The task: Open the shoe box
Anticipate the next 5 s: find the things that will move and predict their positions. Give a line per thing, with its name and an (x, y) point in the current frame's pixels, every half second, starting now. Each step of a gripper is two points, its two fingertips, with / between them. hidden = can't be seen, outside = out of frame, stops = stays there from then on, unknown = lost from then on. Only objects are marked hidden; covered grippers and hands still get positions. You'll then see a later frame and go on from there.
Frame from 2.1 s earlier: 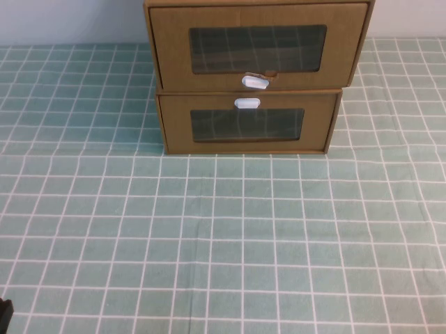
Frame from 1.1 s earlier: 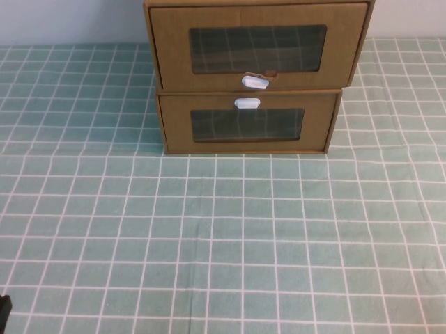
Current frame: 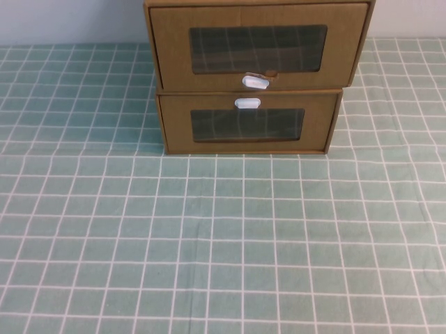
brown cardboard shoe box drawer: (259, 47) (259, 47) (259, 47) (260, 51) (261, 55) (261, 58) (261, 55) (260, 52) (261, 57) stops
right gripper: outside outside outside outside outside (333, 92)/(321, 144) (306, 97)/(298, 145) (279, 102)/(274, 146) (266, 87)/(262, 122) (256, 84)/(254, 105) (257, 85)/(255, 97)

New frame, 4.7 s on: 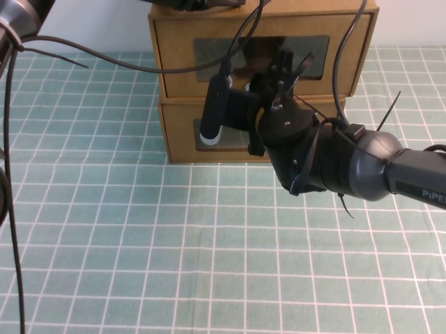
brown cardboard shoe box drawer: (261, 56) (261, 57) (261, 74) (261, 94) (260, 106) (260, 110) stops
right gripper: (257, 83)/(255, 99) (257, 86)/(256, 96) (257, 123)/(255, 132) (256, 168)/(255, 177) (255, 190)/(253, 202) (258, 194)/(254, 218) (277, 193)/(264, 245) outside outside outside outside

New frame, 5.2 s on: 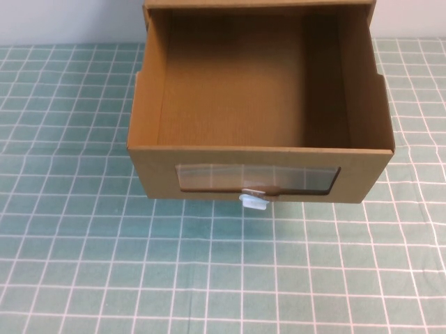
left gripper: outside (3, 326)/(12, 329) (10, 308)/(19, 311) (17, 300)/(26, 303) (19, 304)/(29, 308) stops

